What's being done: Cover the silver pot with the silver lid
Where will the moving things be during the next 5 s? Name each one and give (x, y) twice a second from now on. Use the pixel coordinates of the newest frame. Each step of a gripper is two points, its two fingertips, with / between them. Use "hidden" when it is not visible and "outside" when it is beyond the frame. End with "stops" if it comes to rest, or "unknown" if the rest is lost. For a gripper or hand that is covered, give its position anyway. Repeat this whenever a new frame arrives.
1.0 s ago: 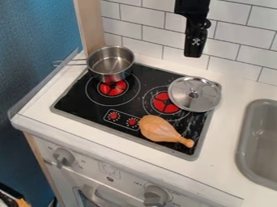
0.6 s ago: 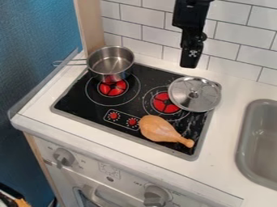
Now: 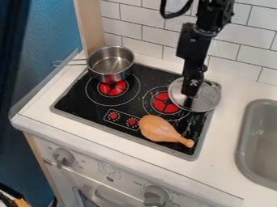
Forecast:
silver lid: (194, 94) (194, 94) (194, 95) (194, 96) (190, 89) (173, 66) (137, 52) (112, 54) (108, 57) (110, 59) (110, 60)
black robot gripper: (189, 95)/(189, 81) (193, 103)/(192, 89) (193, 101)/(192, 91) (193, 100)/(193, 94) (189, 92)/(189, 87) (173, 70)/(172, 65) (136, 55)/(136, 51) (111, 57)/(110, 53) (108, 59)/(106, 55) (110, 61)/(107, 57) (113, 64)/(105, 56)

